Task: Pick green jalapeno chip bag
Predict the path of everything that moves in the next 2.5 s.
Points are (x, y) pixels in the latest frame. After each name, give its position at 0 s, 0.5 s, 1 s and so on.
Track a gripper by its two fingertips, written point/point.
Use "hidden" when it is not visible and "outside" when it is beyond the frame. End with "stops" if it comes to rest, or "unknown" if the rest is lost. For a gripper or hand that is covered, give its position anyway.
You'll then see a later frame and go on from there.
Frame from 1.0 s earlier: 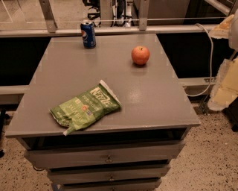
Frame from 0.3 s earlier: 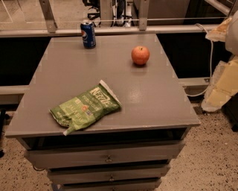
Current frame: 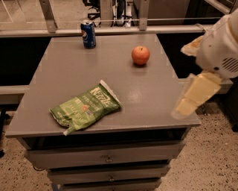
green jalapeno chip bag: (86, 108) (86, 108) (86, 108) (86, 108) (86, 107) (88, 101)
robot gripper: (177, 116)/(182, 50) (122, 131)/(132, 73) (83, 138)/(98, 86) (76, 130)/(91, 88) (77, 119)/(87, 96) (82, 105)/(86, 96)

